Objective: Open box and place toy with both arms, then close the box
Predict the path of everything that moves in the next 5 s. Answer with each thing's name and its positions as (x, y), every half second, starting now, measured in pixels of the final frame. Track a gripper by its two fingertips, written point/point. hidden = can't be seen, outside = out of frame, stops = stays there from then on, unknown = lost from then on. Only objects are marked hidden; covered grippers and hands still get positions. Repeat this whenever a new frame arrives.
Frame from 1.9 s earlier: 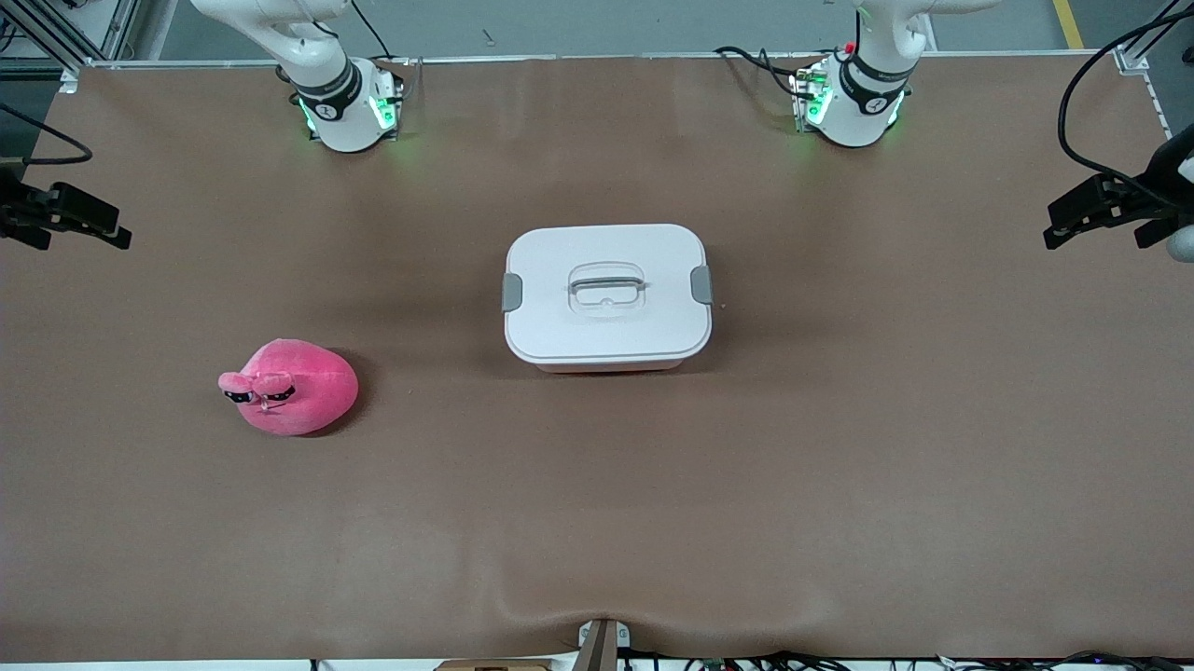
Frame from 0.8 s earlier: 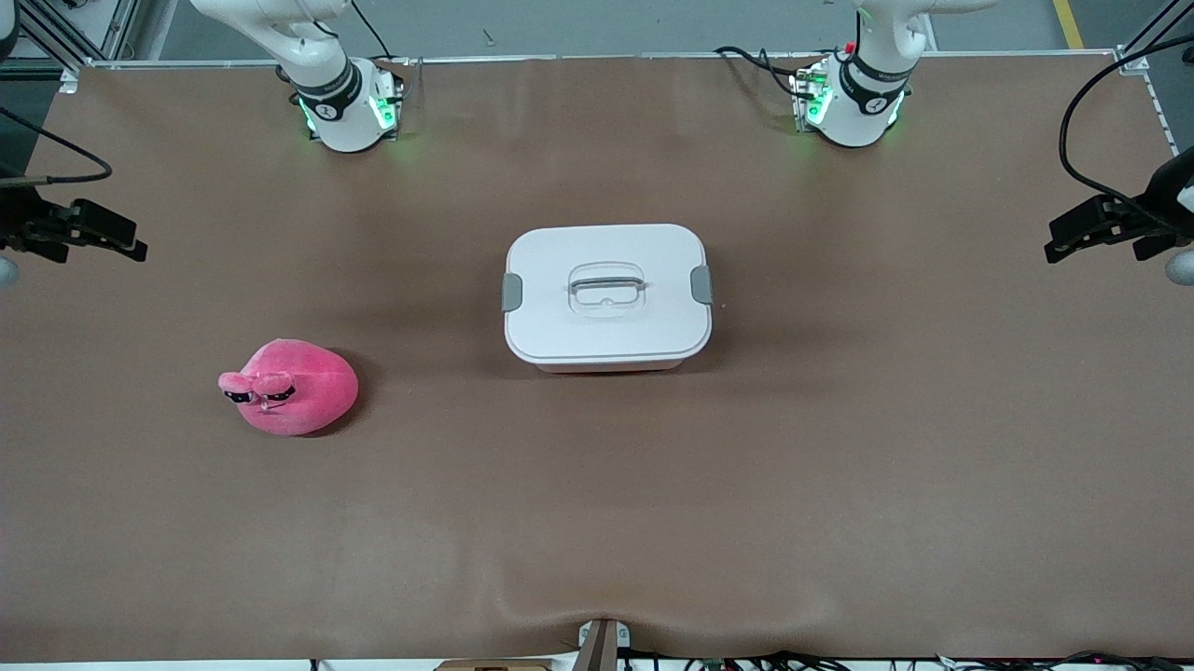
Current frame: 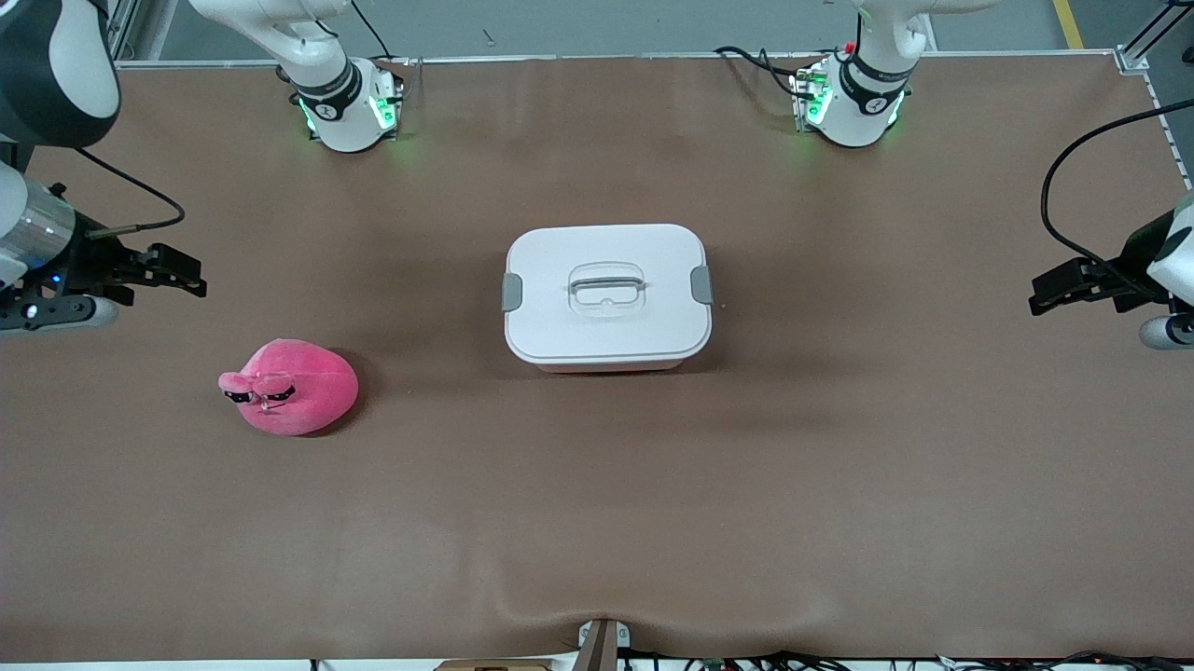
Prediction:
robot's left gripper: (1036, 309)/(1114, 306) (1012, 326)/(1083, 308) (954, 333)/(1016, 301) (902, 338)/(954, 296) (858, 337)/(903, 289) (803, 338)/(840, 285) (743, 330)/(773, 275) (686, 316)/(709, 261) (653, 320)/(668, 265) (620, 312)/(628, 258) (612, 310)/(614, 257)
robot's right gripper: (133, 300)/(200, 292) (192, 323)/(257, 307) (211, 361)/(271, 338) (227, 389)/(285, 364) (239, 390)/(294, 364) (248, 390)/(302, 365) (254, 390)/(307, 364) (257, 390)/(307, 363) (274, 385)/(297, 372) (274, 385)/(285, 379) (259, 390)/(267, 384)

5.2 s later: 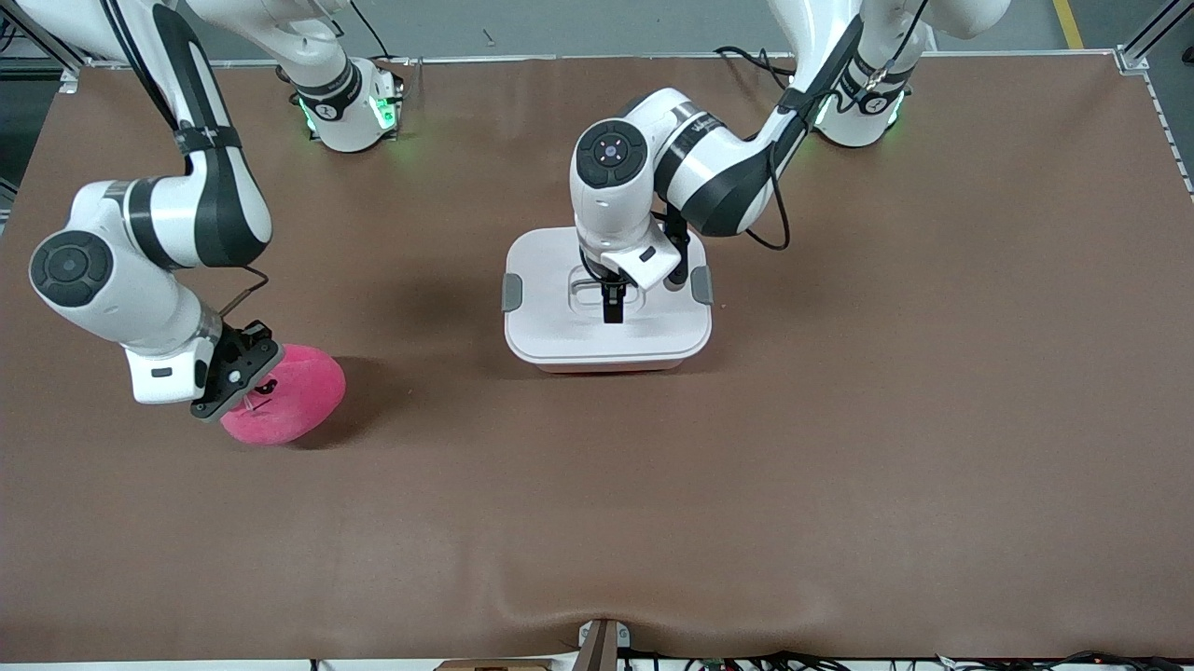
pink plush toy: (282, 393) (273, 393) (270, 391) (266, 387) (259, 382) (254, 373) (257, 367) (295, 364) (359, 336) (433, 301) (480, 285)
white box lid with grey handle: (606, 293) (606, 293) (606, 295) (605, 297) (603, 293) (601, 287) (620, 301) (678, 324) (746, 345) (793, 358) (833, 372)
robot's left gripper: (613, 314)/(613, 261) (610, 318)/(608, 267) (606, 306)/(605, 280) (605, 294)/(604, 290) (601, 287)/(601, 284) (598, 281)/(597, 277) (620, 295)/(620, 291) (674, 318)/(674, 313) (755, 340)/(755, 336) (795, 352)/(795, 347) (842, 370)/(842, 366)
robot's right gripper: (252, 385)/(259, 378) (241, 382)/(247, 374) (235, 375)/(241, 367) (237, 373)/(243, 365) (228, 364)/(233, 355) (225, 356)/(230, 347) (229, 351)/(234, 342) (277, 346)/(280, 336) (350, 301)/(349, 292) (448, 251)/(444, 243) (494, 249)/(490, 241)

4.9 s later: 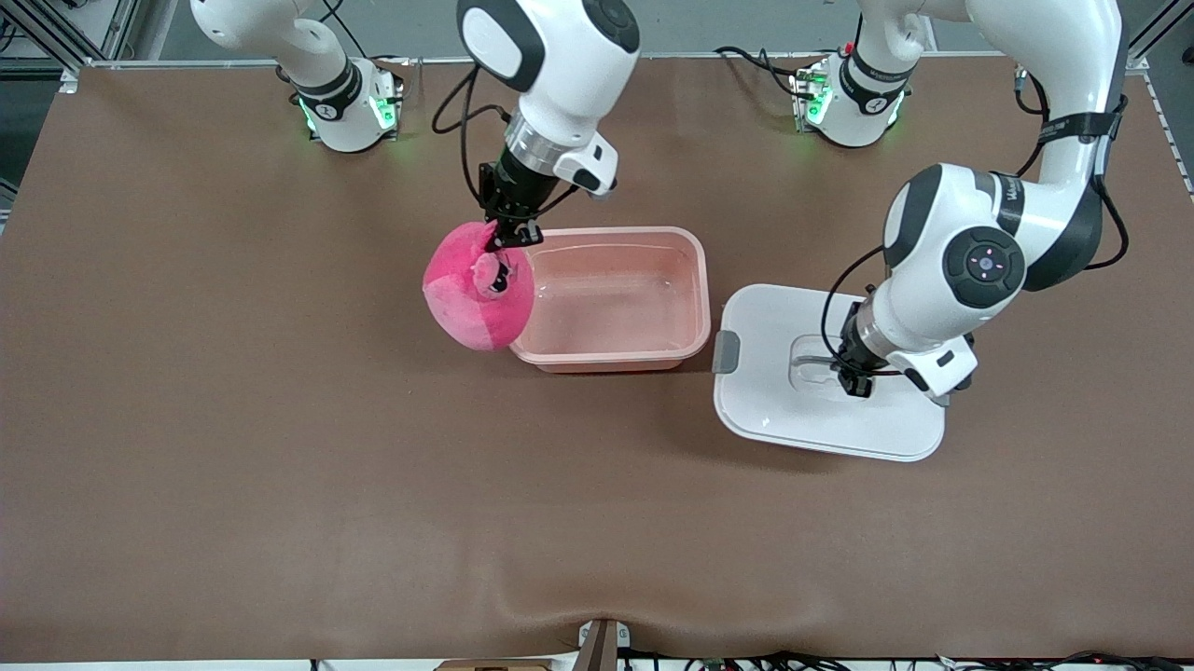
pink plush toy: (478, 285) (495, 284) (548, 292) (585, 301) (602, 307) (604, 308) (604, 308) (604, 308) hidden hidden hidden
white box lid with grey handle: (830, 371) (855, 376) (872, 381) (874, 382) (870, 382) (827, 374) (779, 357) (732, 340) (689, 327) (650, 317) (632, 312)
robot's left gripper: (837, 368)/(837, 364) (865, 374)/(865, 369) (876, 377)/(877, 373) (881, 379)/(882, 374) (877, 379)/(878, 374) (831, 369)/(831, 365) (786, 354)/(786, 350) (733, 334)/(733, 330) (690, 322)/(690, 318) (650, 308)/(650, 304) (627, 305)/(627, 301)
robot's right gripper: (489, 248)/(485, 240) (514, 247)/(510, 240) (535, 245)/(518, 215) (526, 241)/(499, 187) (441, 288)/(431, 226) (268, 353)/(291, 286) (156, 342)/(194, 277) (102, 293)/(157, 240) (91, 261)/(163, 228) (92, 254)/(168, 240) (92, 247)/(166, 247)

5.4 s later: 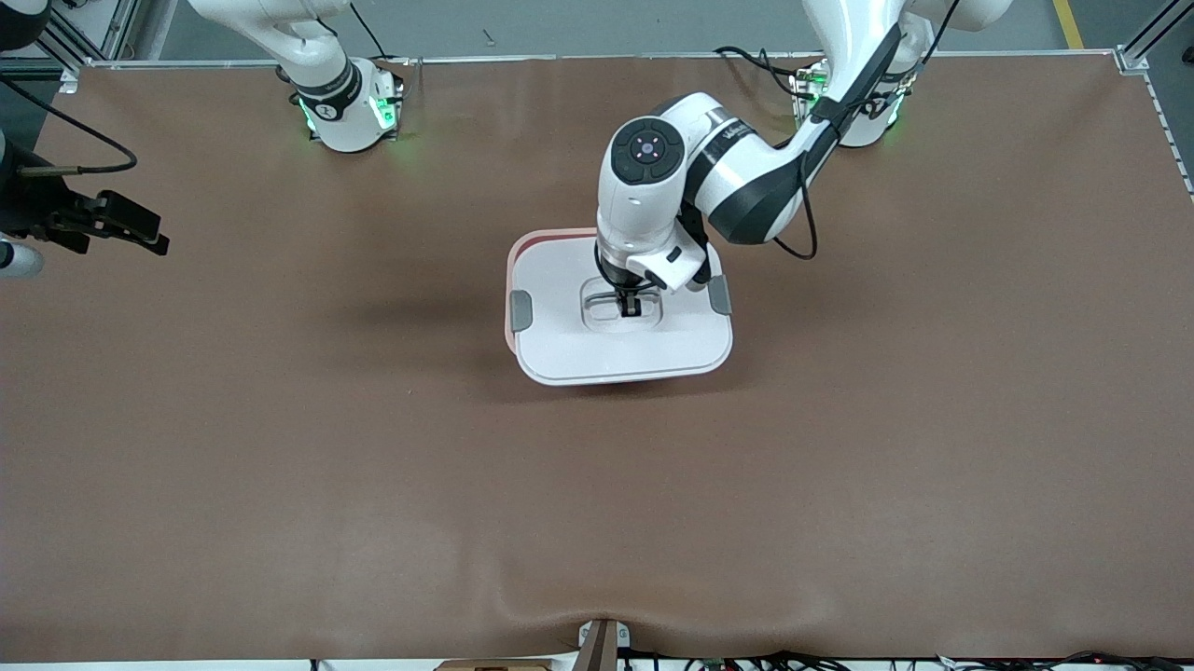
robot's left gripper: (621, 301)/(621, 297) (613, 294)/(612, 291) (609, 291)/(608, 287) stops

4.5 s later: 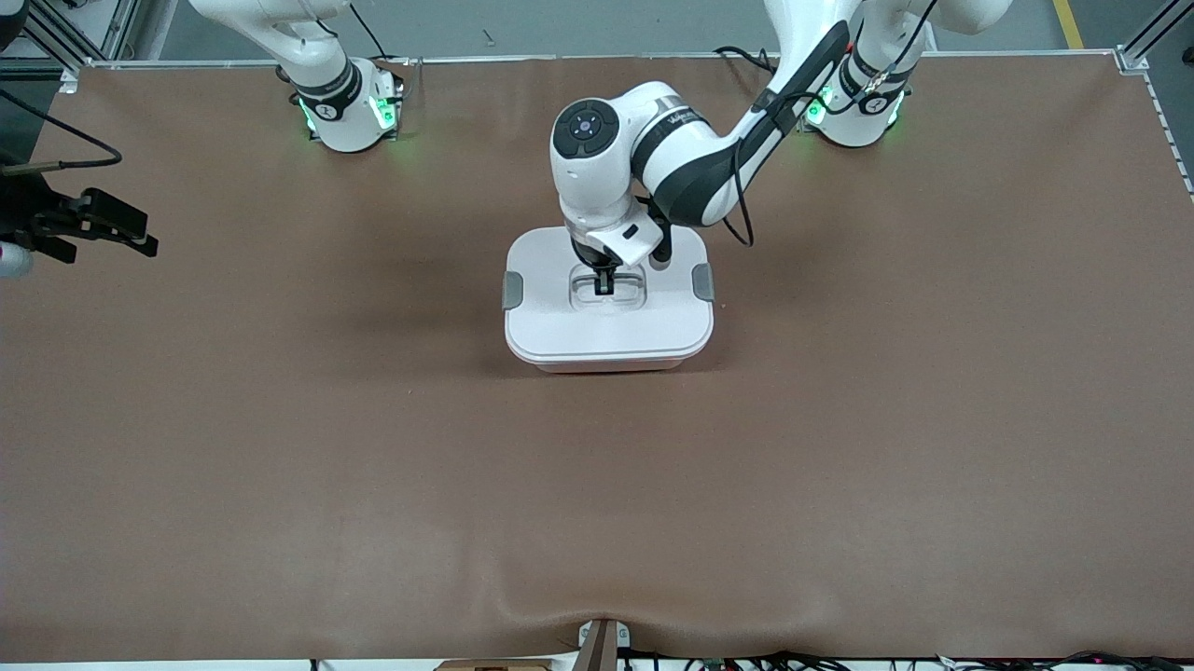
robot's left gripper: (606, 284)/(606, 280) (606, 287)/(606, 284) (606, 288)/(605, 285) (608, 302)/(608, 267) (644, 328)/(648, 273) (733, 378)/(743, 319) (826, 413)/(843, 354) (907, 389)/(941, 335) (961, 345)/(1010, 300) (1039, 291)/(1098, 265) (1020, 237)/(1097, 217)
robot's right gripper: (76, 256)/(152, 250) (76, 256)/(152, 250) (76, 256)/(151, 250) (76, 256)/(151, 250) (75, 256)/(151, 250) (66, 253)/(142, 248) (55, 249)/(130, 248) stops

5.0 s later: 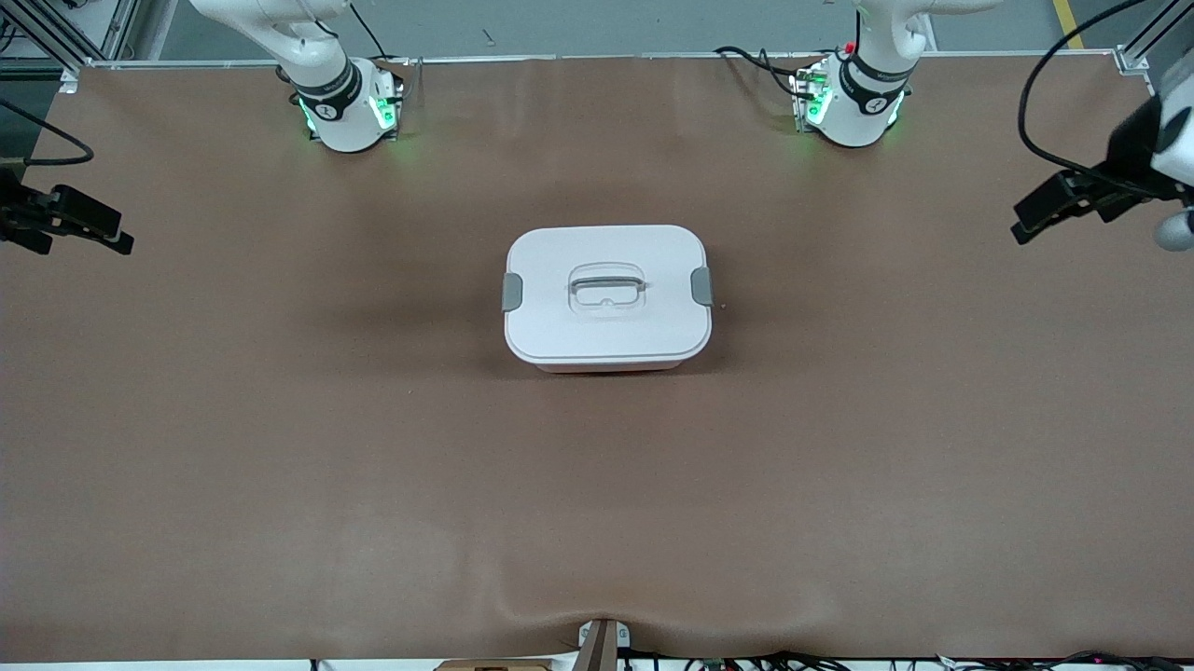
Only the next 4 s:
robot's left gripper: (1018, 237)/(1096, 216) (1023, 197)/(1108, 185) (1015, 194)/(1096, 186) (1017, 196)/(1097, 188) (1016, 208)/(1096, 201) (1010, 217)/(1089, 210) (1011, 218)/(1091, 210) (1010, 221)/(1088, 213) (1006, 226)/(1084, 219)

